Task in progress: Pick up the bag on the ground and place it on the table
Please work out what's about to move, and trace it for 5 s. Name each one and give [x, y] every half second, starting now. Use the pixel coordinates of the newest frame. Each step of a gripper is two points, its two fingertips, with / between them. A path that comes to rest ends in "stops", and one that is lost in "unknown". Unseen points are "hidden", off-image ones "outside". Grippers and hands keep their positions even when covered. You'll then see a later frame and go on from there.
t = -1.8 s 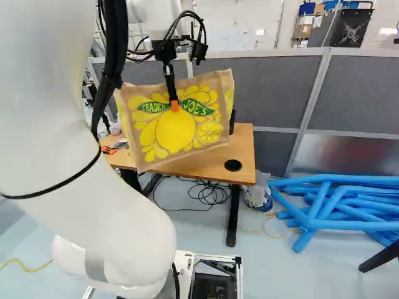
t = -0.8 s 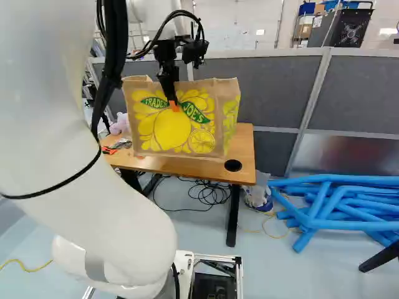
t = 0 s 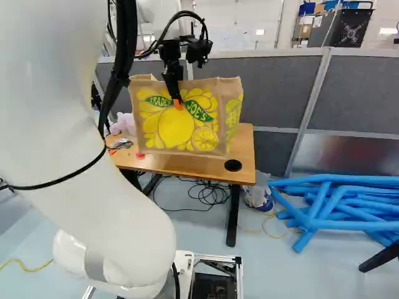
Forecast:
burlap tote bag with lemon print: [186, 116] [191, 116] [200, 124] [208, 128] [209, 131] stops
black gripper with orange fingertips: [180, 110]/[181, 108] [185, 110]/[186, 108] [193, 115]/[195, 113] [199, 118]/[201, 116] [201, 123]/[203, 121] [198, 125]/[206, 118] [195, 127]/[208, 115] [193, 125]/[209, 113] [192, 119]/[209, 108] [191, 113]/[207, 101] [190, 105]/[207, 95]

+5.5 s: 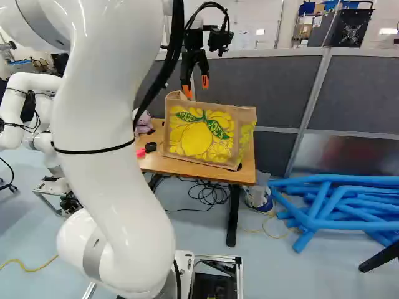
burlap tote bag with lemon print: [209, 134] [209, 134] [209, 134] [209, 134] [209, 134] [210, 132] [212, 121] [214, 111] [215, 106] stops

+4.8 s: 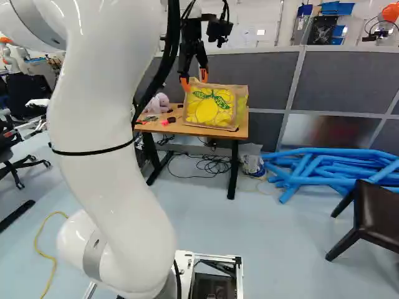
black gripper with orange fingertips: [186, 92]/[204, 83] [189, 96]/[203, 85] [191, 101]/[202, 87] [195, 109]/[199, 92] [199, 117]/[196, 100] [204, 125]/[197, 109] [206, 131]/[198, 117] [206, 137]/[198, 126] [206, 140]/[196, 133] [205, 143]/[195, 137] [204, 145]/[194, 141]

